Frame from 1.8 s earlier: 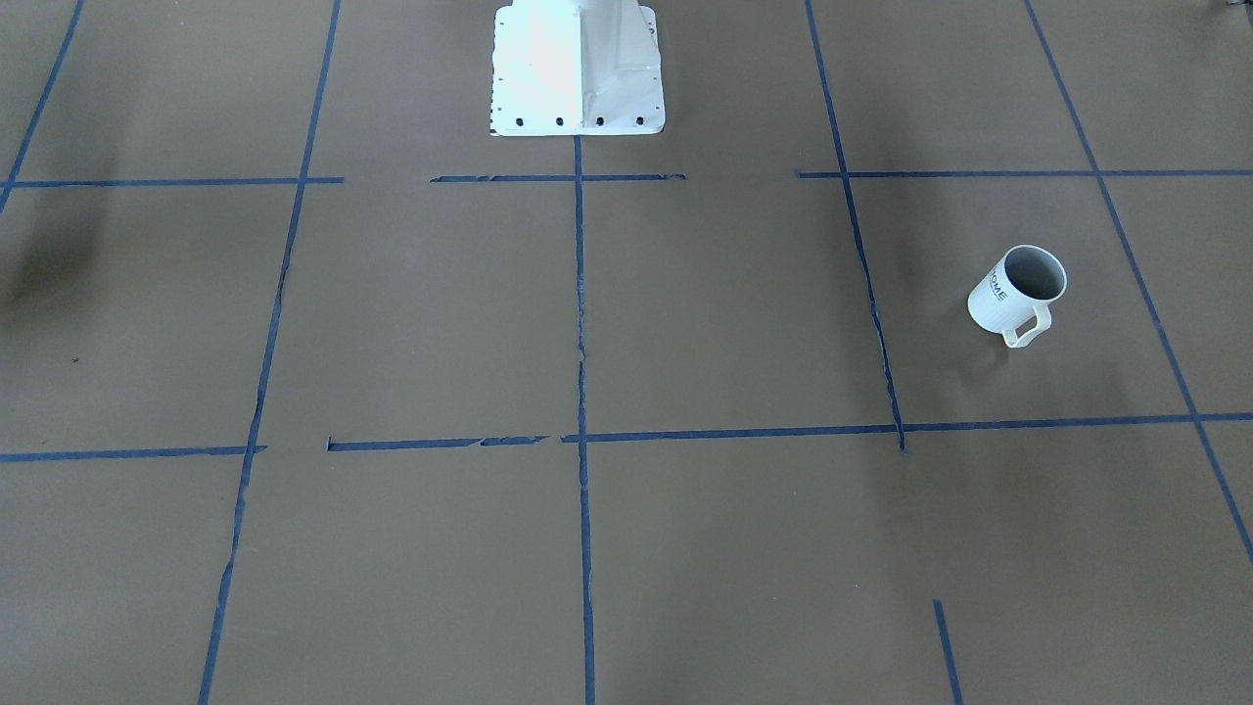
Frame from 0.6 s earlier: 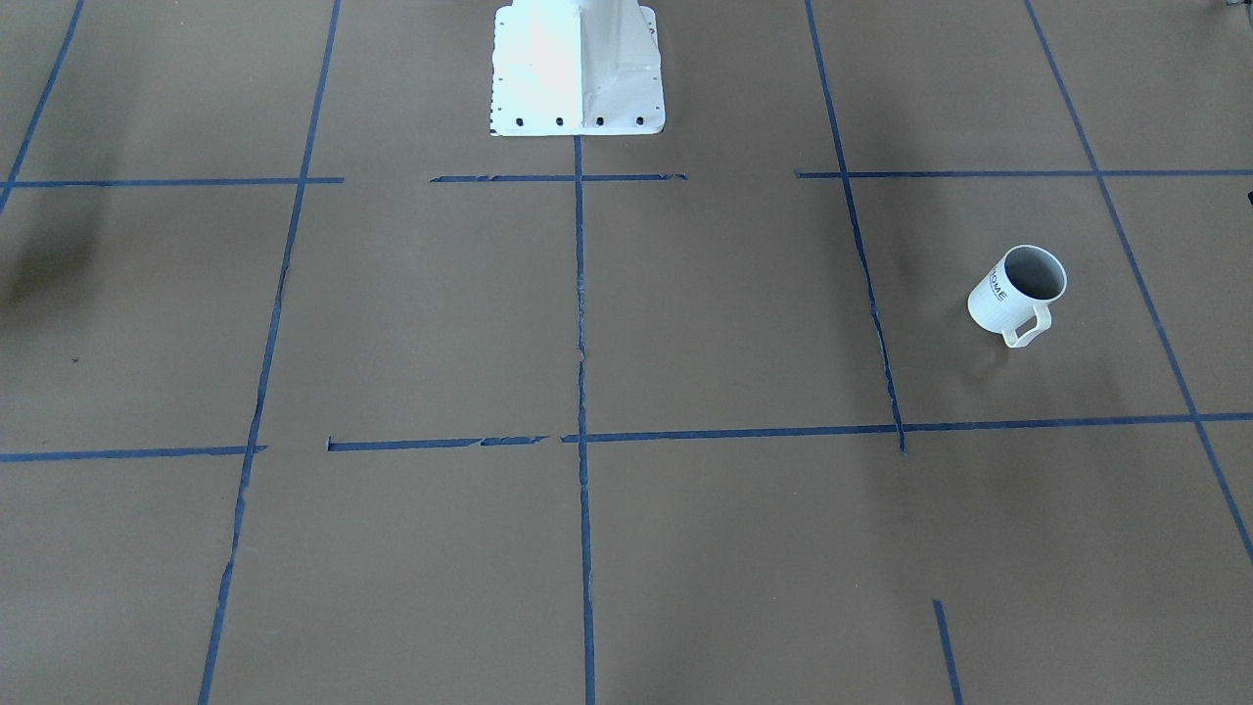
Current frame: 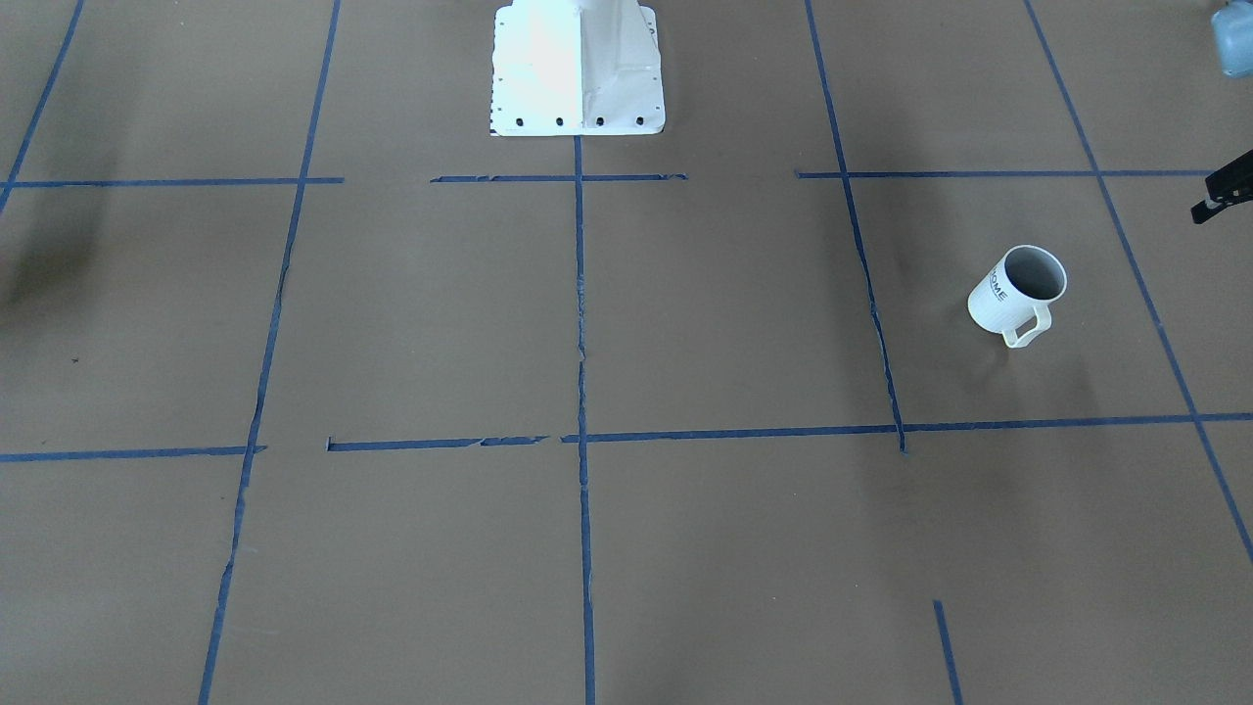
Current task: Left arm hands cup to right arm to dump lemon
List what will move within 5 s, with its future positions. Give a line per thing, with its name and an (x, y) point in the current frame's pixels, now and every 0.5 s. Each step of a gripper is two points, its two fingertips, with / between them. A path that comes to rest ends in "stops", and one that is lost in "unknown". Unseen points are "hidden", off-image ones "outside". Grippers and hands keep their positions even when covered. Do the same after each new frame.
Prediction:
white mug: (1016, 294) (1016, 294) (1016, 294) (1016, 294) (982, 292) (893, 289) (803, 285) (724, 291) (654, 303) (606, 275) (568, 248)
yellow-green lemon: hidden hidden hidden hidden hidden hidden hidden hidden (648, 309) (605, 281) (567, 253)
robot's left gripper: outside/(1196, 218) (1179, 251)/(1118, 249) (1120, 269)/(1058, 267) (1088, 273)/(1030, 270) (1049, 283)/(1034, 282) (1005, 295)/(1002, 295) (858, 272)/(855, 272) (741, 271)/(738, 272) (683, 278)/(680, 280) (632, 252)/(629, 254) (594, 222)/(591, 223)
robot's right gripper: outside outside outside outside outside outside (105, 282)/(21, 318) (333, 284)/(258, 327) (510, 232)/(442, 271) (565, 206)/(496, 239) (576, 207)/(506, 238)

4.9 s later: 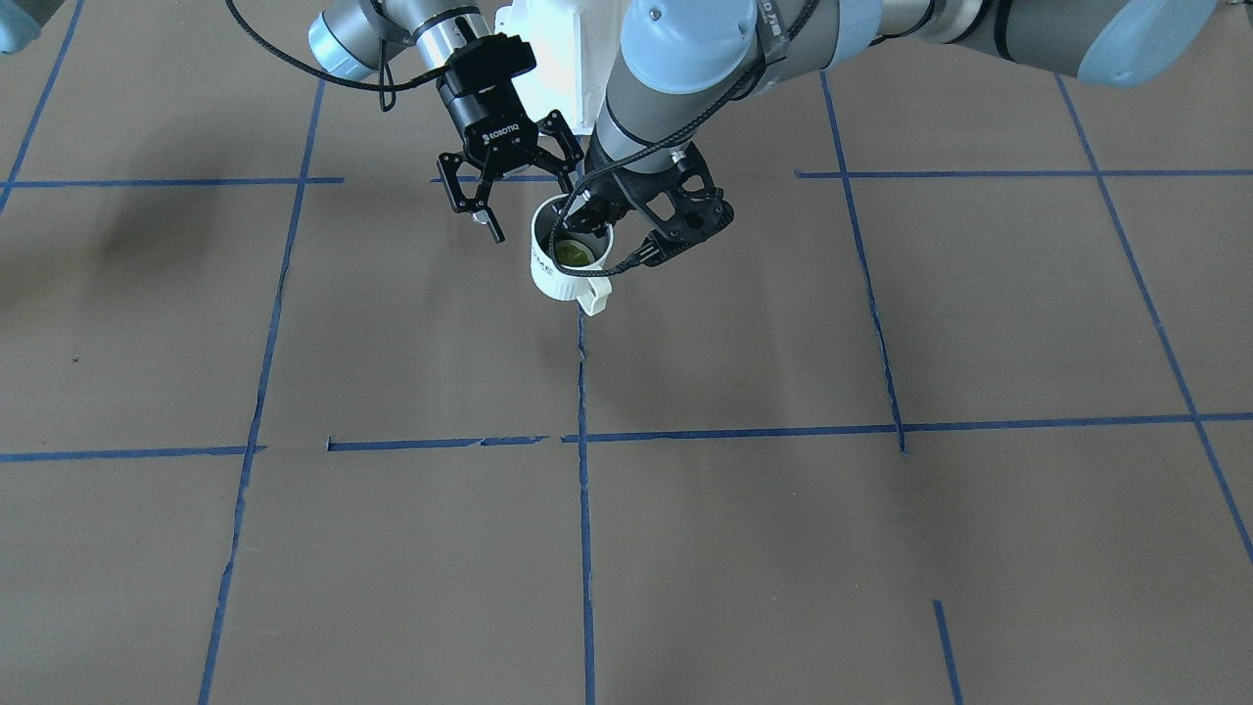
white mug: (572, 251) (558, 238) (545, 224) (501, 225) (447, 229) (394, 234) (257, 226) hidden hidden hidden hidden
yellow-green lemon: (570, 257) (557, 243) (545, 230) (503, 232) (451, 237) (399, 243) hidden hidden hidden hidden hidden
robot's left gripper: (602, 228)/(599, 230) (578, 209)/(575, 211) (574, 204)/(571, 205) (572, 190)/(563, 193) (599, 183)/(542, 201) (657, 176)/(583, 197) (672, 180)/(602, 203) stops
robot's right gripper: (575, 207)/(505, 239) (578, 207)/(507, 238) (576, 212)/(506, 242) (573, 222)/(511, 248) (569, 220)/(507, 246) (466, 241)/(396, 260) (307, 246)/(231, 263) (153, 232)/(81, 255) (5, 256)/outside outside outside

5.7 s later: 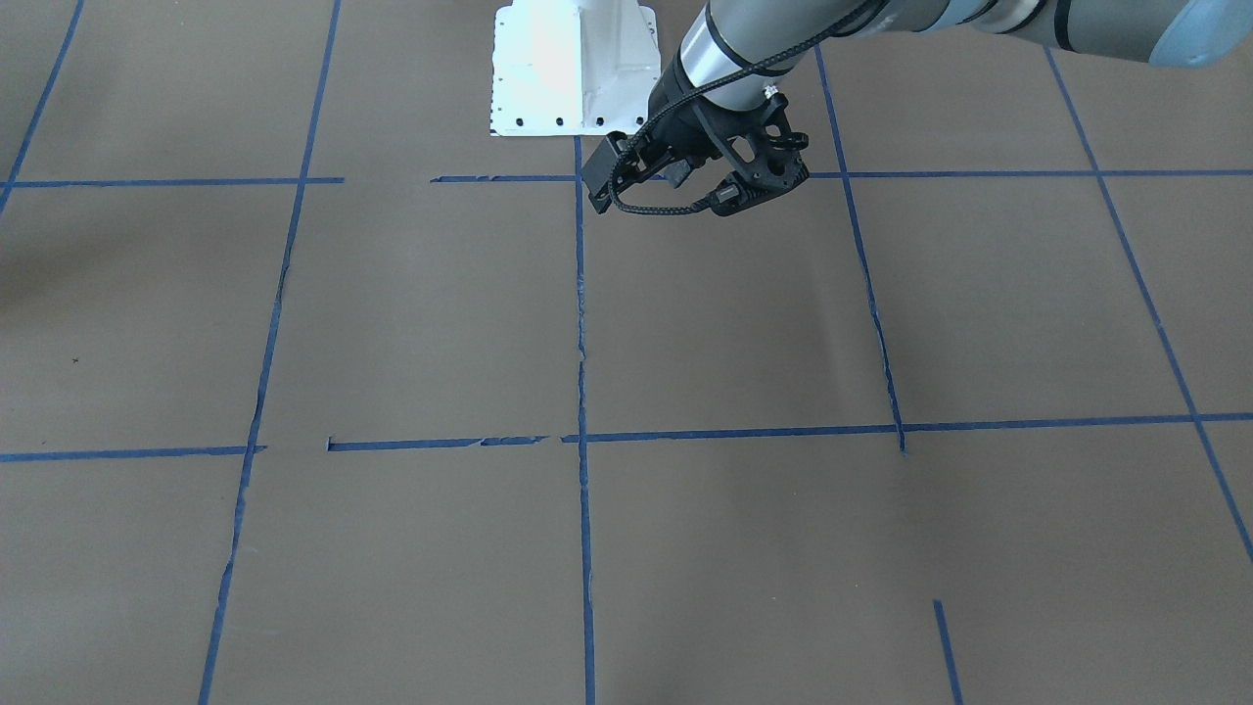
white mug: hidden hidden hidden hidden hidden hidden hidden (162, 426) (312, 373) (463, 320) (499, 307)
robot's left gripper: (667, 182)/(598, 204) (666, 180)/(598, 203) (669, 183)/(600, 205) (672, 186)/(602, 206) (673, 186)/(603, 206) (677, 188)/(606, 208) (681, 191)/(611, 211) (684, 199)/(614, 220) (671, 227)/(598, 251) (620, 261)/(541, 289) (597, 262)/(518, 288)
robot's right gripper: outside outside outside outside outside outside outside/(3, 437) (251, 427)/(228, 446) (453, 371)/(382, 396) (528, 330)/(454, 348) (548, 313)/(476, 329)

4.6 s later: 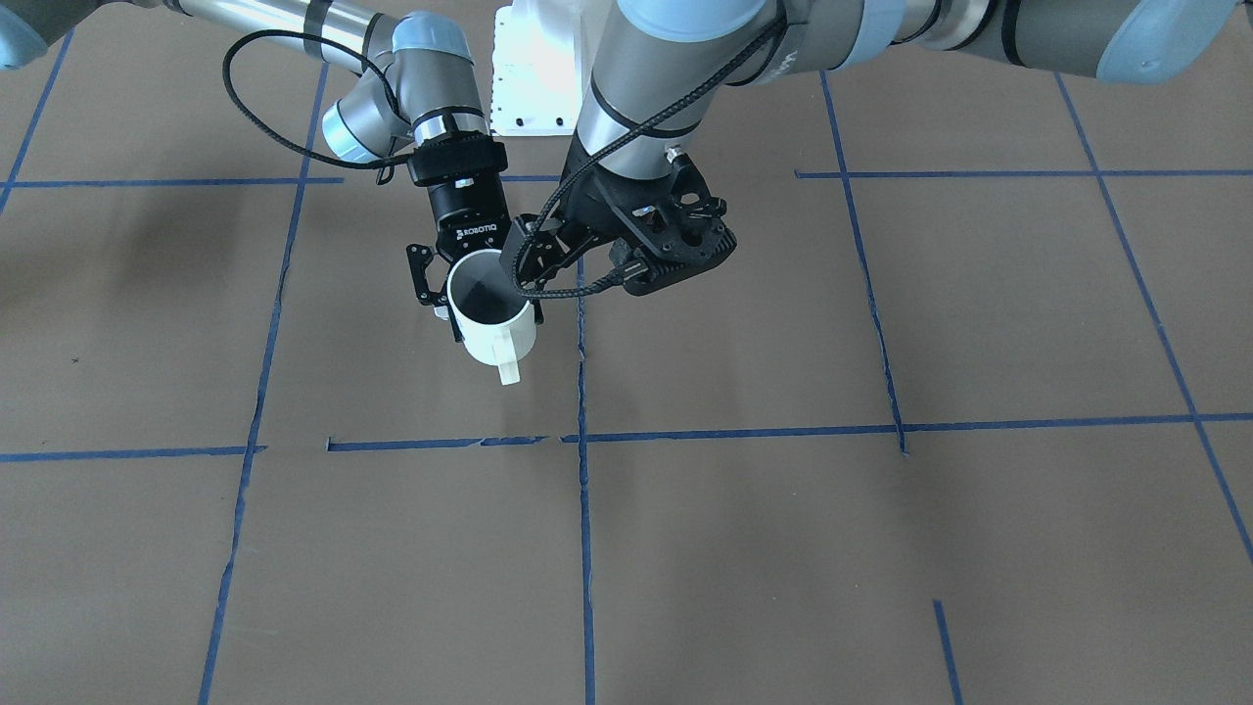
white mug: (493, 309) (500, 306) (507, 302) (513, 299) (513, 296) (516, 294) (568, 285) (641, 271) (751, 271) (901, 285) (963, 282)
robot's left gripper: (614, 265)/(534, 293) (595, 260)/(515, 284) (586, 259)/(512, 275) (580, 266)/(515, 278) (566, 269)/(524, 277) (555, 270)/(550, 271) (555, 258)/(551, 259) (635, 252)/(631, 252) (782, 250)/(778, 250) (943, 275)/(939, 274) (1047, 286)/(1044, 286)
robot's right gripper: (534, 324)/(461, 341) (549, 313)/(476, 329) (548, 312)/(475, 328) (551, 307)/(479, 323) (552, 307)/(479, 322) (552, 303)/(477, 319) (550, 307)/(472, 322) (544, 308)/(467, 322) (519, 291)/(441, 310) (452, 317)/(373, 341) (376, 319)/(291, 345)

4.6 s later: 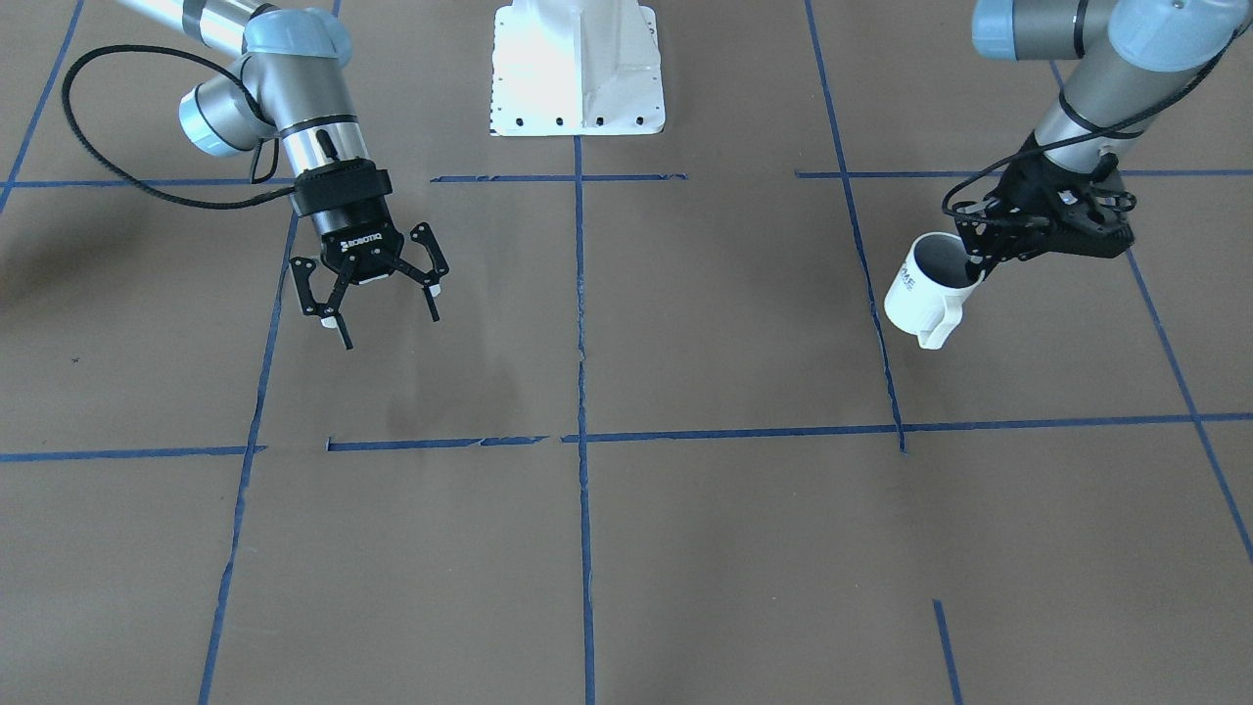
white mug: (932, 288) (971, 281) (1010, 274) (1030, 270) stops
robot's left gripper: (972, 276)/(968, 275) (1055, 288)/(1052, 287) (1065, 270)/(1062, 270) (1074, 257)/(1069, 256) (1114, 258)/(1076, 256) (1233, 248)/(1163, 239) outside outside outside outside outside
robot's right gripper: (434, 322)/(355, 347) (358, 314)/(272, 340) (245, 287)/(159, 317) (162, 273)/(76, 298) (92, 251)/(11, 273) (4, 205)/outside outside outside outside outside outside

